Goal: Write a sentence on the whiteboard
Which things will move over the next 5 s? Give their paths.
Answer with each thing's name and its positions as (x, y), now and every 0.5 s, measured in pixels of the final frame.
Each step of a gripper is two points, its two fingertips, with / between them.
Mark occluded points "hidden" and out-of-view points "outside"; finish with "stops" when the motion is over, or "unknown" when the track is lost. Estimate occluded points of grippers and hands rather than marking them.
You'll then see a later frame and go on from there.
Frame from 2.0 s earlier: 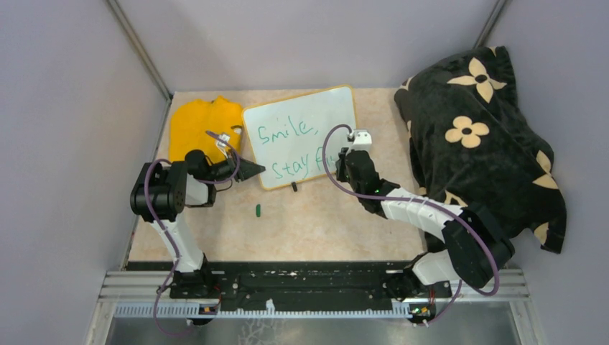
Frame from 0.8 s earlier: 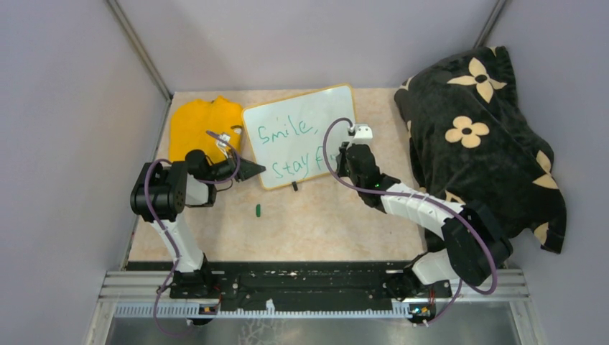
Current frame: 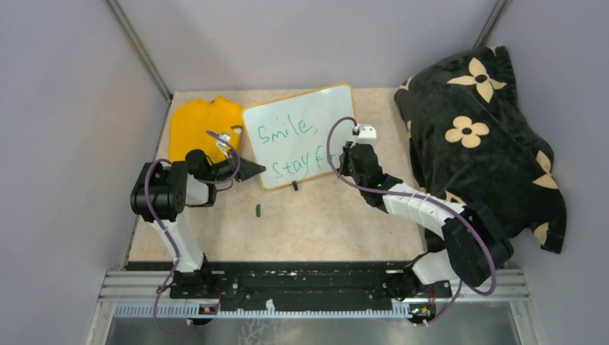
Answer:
white marker pen: (344, 158) (347, 160) (353, 151) (354, 144) (353, 144) (351, 144) (353, 153) (355, 159) (353, 151) stops
robot's right gripper: (343, 156)/(345, 156) (345, 160)/(347, 160) (354, 145)/(357, 145) (352, 141)/(354, 141) (349, 139)/(351, 139) (350, 140)/(352, 141) (353, 155)/(355, 155) (353, 157)/(355, 157) (351, 148)/(353, 148) (349, 150)/(351, 150) (348, 153)/(350, 153)

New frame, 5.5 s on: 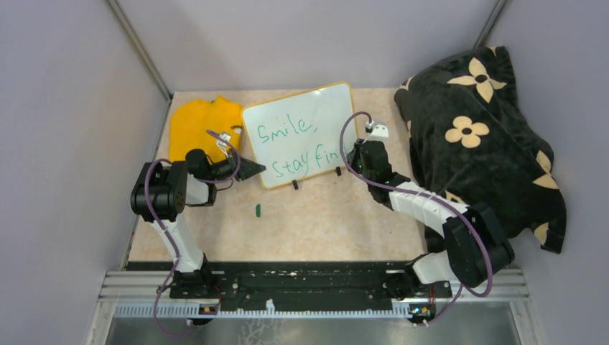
white marker pen: (352, 157) (357, 157) (362, 157) (367, 160) (366, 162) (363, 162) (363, 162) (363, 162) (364, 162) (364, 161) (366, 153)
robot's right gripper: (350, 155)/(352, 155) (354, 156)/(357, 157) (358, 149)/(360, 150) (364, 162)/(367, 162) (364, 159)/(366, 160) (361, 159)/(363, 160) (361, 159)/(363, 160) (360, 158)/(362, 159) (362, 158)/(364, 159) (362, 160)/(364, 161) (364, 149)/(366, 150)

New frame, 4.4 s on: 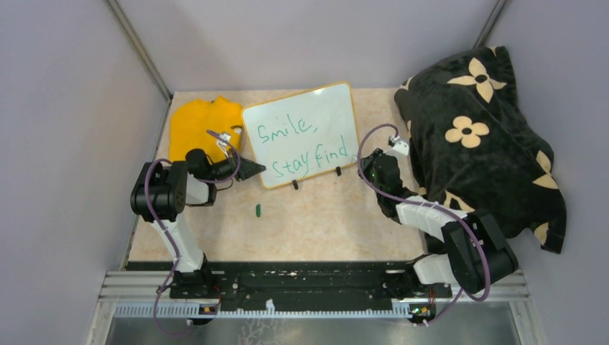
white marker pen: (364, 162) (366, 155) (366, 158) (367, 162) (367, 165) (367, 173) (370, 183) (373, 186) stops
robot's left gripper: (264, 166)/(264, 167) (264, 166)/(264, 167) (263, 168)/(265, 169) (261, 169)/(267, 171) (230, 160)/(246, 154) (222, 182)/(239, 170) (242, 202)/(265, 198) (247, 206)/(268, 205) (243, 201)/(266, 200) (233, 185)/(258, 184) (254, 197)/(274, 199)
robot's right gripper: (362, 160)/(364, 160) (364, 152)/(366, 153) (365, 153)/(367, 154) (367, 159)/(369, 159) (366, 160)/(368, 161) (360, 170)/(362, 170) (369, 177)/(371, 177) (371, 182)/(374, 182) stops

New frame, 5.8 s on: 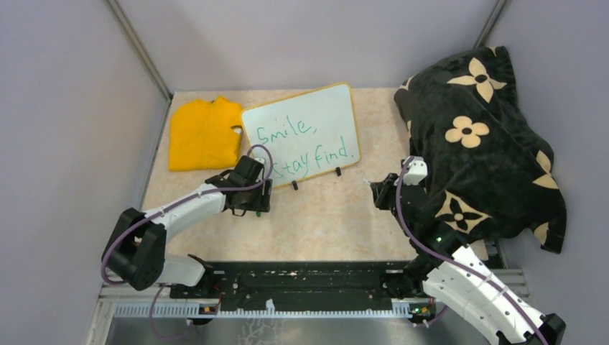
white marker pen: (376, 188) (376, 188) (376, 188) (376, 188) (376, 188) (376, 188) (376, 188) (376, 188) (376, 188) (363, 178) (329, 155)
green marker cap: (258, 211) (258, 211) (258, 211) (258, 211) (258, 211) (258, 211) (258, 211) (257, 211) (256, 208) (262, 189) (276, 153)
robot's left gripper: (251, 206)/(269, 208) (251, 205)/(267, 206) (252, 206)/(267, 207) (253, 206)/(266, 207) (253, 206)/(264, 207) (253, 208)/(264, 208) (253, 208)/(262, 209) (255, 208)/(260, 209) (256, 210)/(256, 210) (261, 184)/(261, 184) (278, 148)/(278, 148)
robot's right gripper: (374, 183)/(376, 184) (373, 183)/(376, 184) (373, 183)/(376, 184) (373, 183)/(376, 184) (373, 183)/(376, 184) (373, 183)/(376, 184) (373, 183)/(376, 184) (374, 183)/(376, 184) (374, 183)/(376, 184) (368, 180)/(370, 181) (330, 149)/(333, 148)

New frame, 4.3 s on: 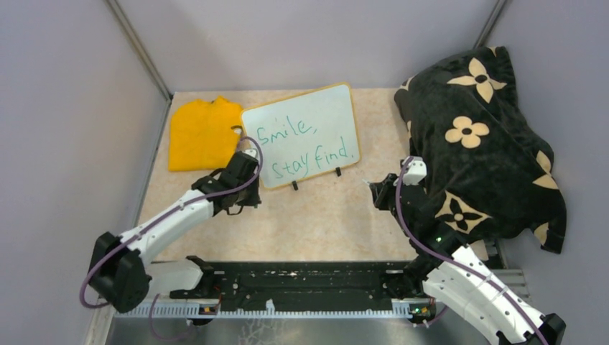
white marker pen: (375, 188) (339, 160) (318, 156) (307, 157) (299, 157) (292, 157) (289, 158) (288, 156) (288, 153) stops
green marker cap: (256, 202) (273, 165) (272, 132) (270, 120) (270, 122) (270, 123) (272, 125) stops
robot's left gripper: (257, 198)/(257, 198) (274, 161)/(274, 161) (271, 123)/(271, 123) (268, 112)/(268, 112) (267, 115)/(267, 115) (267, 117)/(267, 117) (268, 118)/(268, 118) (269, 120)/(269, 120) stops
robot's right gripper: (373, 183)/(375, 184) (339, 155)/(341, 155) (324, 153)/(327, 152) (305, 165)/(309, 163) (302, 165)/(305, 163) (296, 165)/(300, 163) (295, 166)/(298, 163) (294, 164)/(298, 161) (294, 163)/(298, 161) (292, 163)/(295, 161) (290, 160)/(293, 158)

